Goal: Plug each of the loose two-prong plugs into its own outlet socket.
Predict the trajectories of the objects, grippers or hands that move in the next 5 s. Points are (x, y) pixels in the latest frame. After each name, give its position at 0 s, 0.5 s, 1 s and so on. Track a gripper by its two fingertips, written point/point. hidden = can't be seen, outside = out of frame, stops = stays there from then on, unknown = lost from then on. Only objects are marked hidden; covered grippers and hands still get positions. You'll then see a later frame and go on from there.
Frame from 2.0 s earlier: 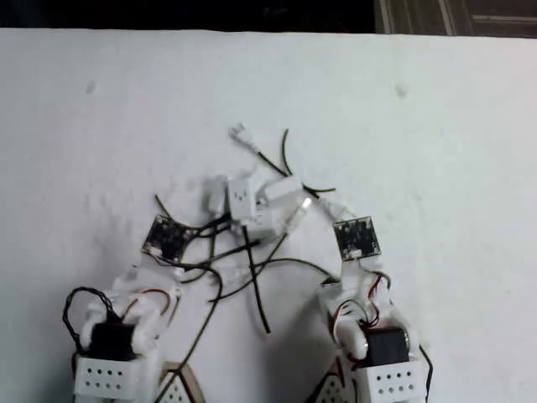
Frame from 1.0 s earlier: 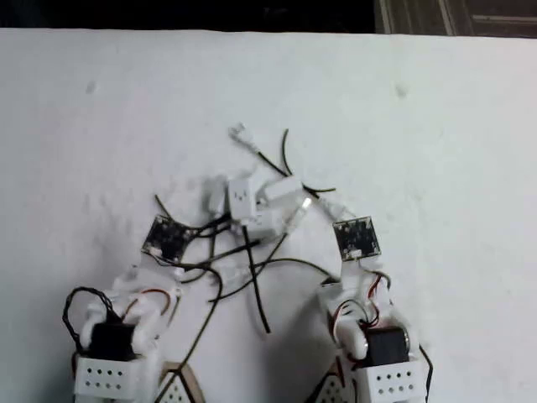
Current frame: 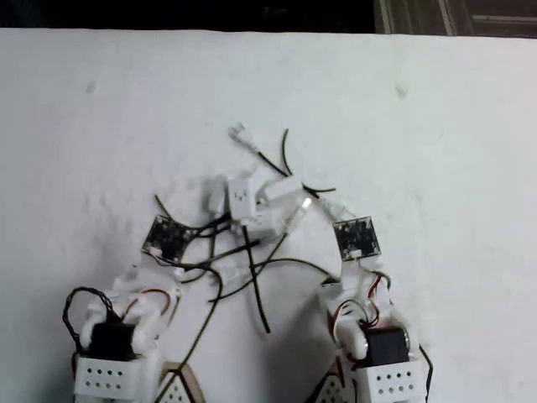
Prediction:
white socket with thick black cord: (245, 217) (245, 217) (245, 217) (245, 217) (245, 217) (245, 217) (218, 217) (191, 217) (174, 233) (159, 254) (155, 254)
left gripper: (159, 267)/(166, 269) (149, 238)/(156, 240) (138, 210)/(145, 211) (124, 186)/(155, 201) (182, 186)/(228, 210) (216, 196)/(263, 208) (200, 197)/(238, 213) (184, 197)/(212, 218) (169, 213)/(196, 236) (154, 233)/(184, 257) (133, 219)/(159, 242)

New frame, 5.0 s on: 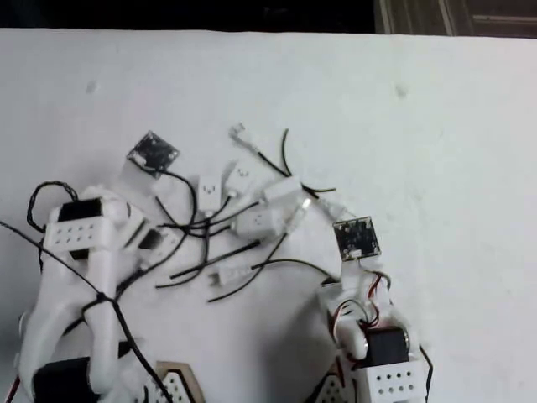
white socket with thick black cord: (155, 254) (155, 254) (158, 254) (181, 252) (186, 254) stops
left gripper: (133, 219)/(159, 242) (137, 236)/(164, 269) (151, 234)/(172, 260) (178, 230)/(200, 256) (172, 230)/(205, 266) (133, 229)/(166, 252) (114, 255)/(125, 257) (111, 260)/(119, 261) stops
right gripper: (347, 274)/(355, 272) (347, 274)/(355, 272) (347, 274)/(355, 272) (347, 274)/(355, 272) (347, 274)/(355, 272) (347, 274)/(355, 272) (347, 274)/(355, 272) (344, 262)/(351, 259) (337, 241)/(343, 231) (321, 238)/(324, 218) (301, 239)/(300, 216)

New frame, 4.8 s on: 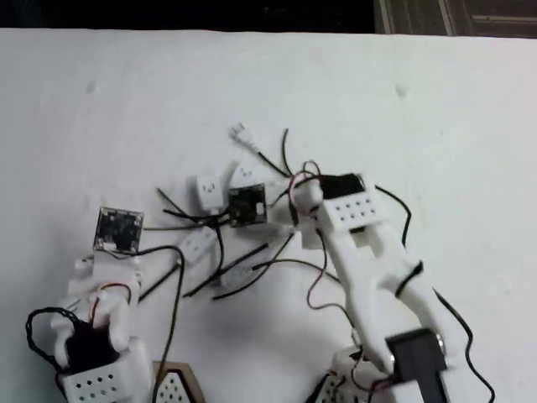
white plug with thin black cord: (284, 243) (283, 244) (279, 241) (271, 234) (268, 239) (265, 244) (262, 249) stops
right gripper: (302, 239)/(301, 215) (300, 239)/(299, 217) (301, 236)/(300, 216) (305, 229)/(305, 211) (317, 238)/(319, 221) (329, 247)/(334, 232) (341, 256)/(348, 243) (354, 268)/(360, 255) (359, 278)/(366, 266) (354, 286)/(361, 275) (346, 289)/(354, 278)

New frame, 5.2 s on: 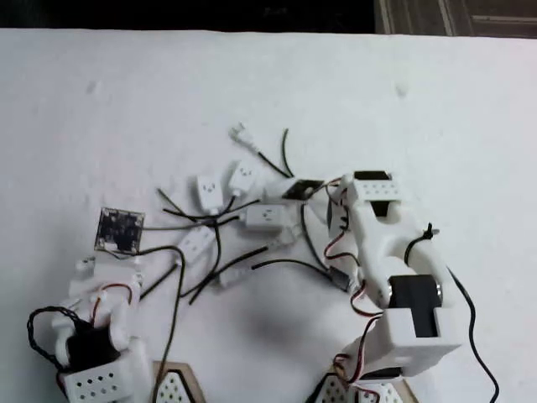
white plug with thick black cord: (255, 253) (255, 253) (283, 251) (322, 236) (308, 216) (266, 219) (247, 215) (254, 205) (221, 239) (253, 285) (269, 280)
white plug with thin black cord: (262, 249) (262, 249) (255, 258) (251, 264) stops
left gripper: (115, 261)/(122, 263) (115, 261)/(122, 263) (114, 261)/(122, 262) (102, 247)/(109, 248) (74, 213)/(80, 213) (109, 195)/(115, 195) (149, 195)/(155, 195) (150, 201)/(156, 201) (181, 213)/(187, 214) (227, 245)/(230, 249) (162, 224)/(168, 225)
right gripper: (342, 289)/(351, 279) (342, 290)/(351, 280) (345, 288)/(357, 276) (347, 270)/(362, 257) (333, 257)/(350, 245) (290, 260)/(307, 245) (262, 255)/(280, 242) (254, 244)/(272, 234) (223, 273)/(237, 258) (211, 290)/(224, 269) (223, 275)/(234, 261)

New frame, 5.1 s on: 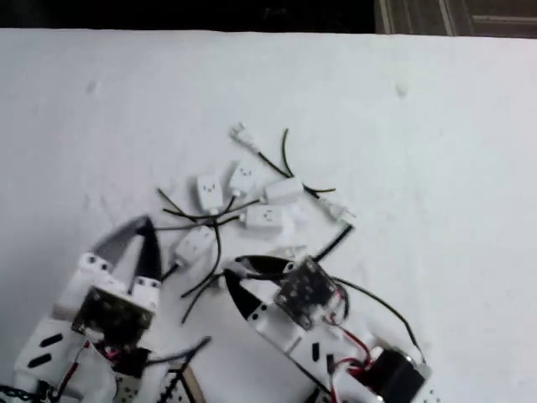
white plug with thick black cord: (270, 276) (231, 218) (234, 190) (260, 172) (267, 171) (266, 174) (266, 177) (267, 178) (267, 178) (240, 189) (210, 198)
left gripper: (143, 217)/(150, 217) (50, 220)/(56, 220) (81, 213)/(88, 214) (128, 216)/(136, 219) (148, 214)/(157, 219) (161, 210)/(171, 217) (171, 209)/(182, 218) (175, 222)/(187, 233) (161, 211)/(173, 220) (113, 210)/(126, 214) (91, 223)/(103, 225)
right gripper: (226, 271)/(237, 259) (201, 257)/(216, 245) (208, 233)/(224, 221) (234, 218)/(250, 206) (240, 217)/(256, 206) (240, 219)/(256, 208) (240, 221)/(256, 209) (240, 222)/(256, 210) (240, 222)/(256, 211) (218, 231)/(234, 220) (197, 240)/(213, 229)

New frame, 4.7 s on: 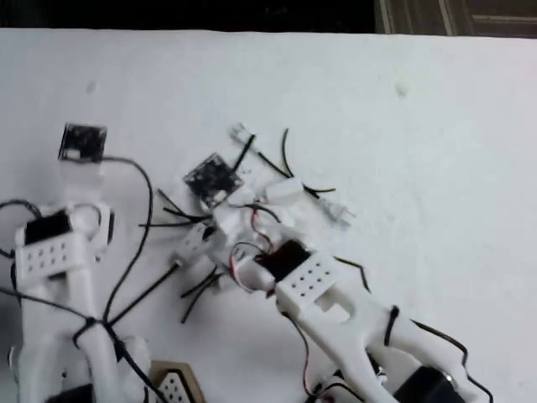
white socket with thick black cord: (186, 254) (185, 254) (186, 257) (191, 263) (194, 266) (194, 266) (194, 266) (194, 266) (196, 265) (190, 259) (171, 212)
white plug with thick black cord: (222, 196) (203, 199) (194, 206) (198, 215) (201, 217) (206, 219) (209, 220) (209, 220) (211, 215) (211, 205) (185, 139)
left gripper: (89, 217)/(101, 218) (92, 227)/(104, 229) (94, 233)/(106, 235) (94, 234)/(106, 235) (103, 234)/(120, 238) (125, 232)/(152, 245) (164, 233)/(194, 258) (183, 241)/(211, 275) (188, 241)/(212, 270) (186, 236)/(210, 262) (167, 186)/(190, 210)
right gripper: (204, 237)/(220, 226) (192, 242)/(209, 231) (187, 250)/(204, 239) (191, 257)/(209, 246) (198, 256)/(219, 242) (214, 248)/(239, 228) (264, 235)/(293, 214) (287, 240)/(319, 222) stops

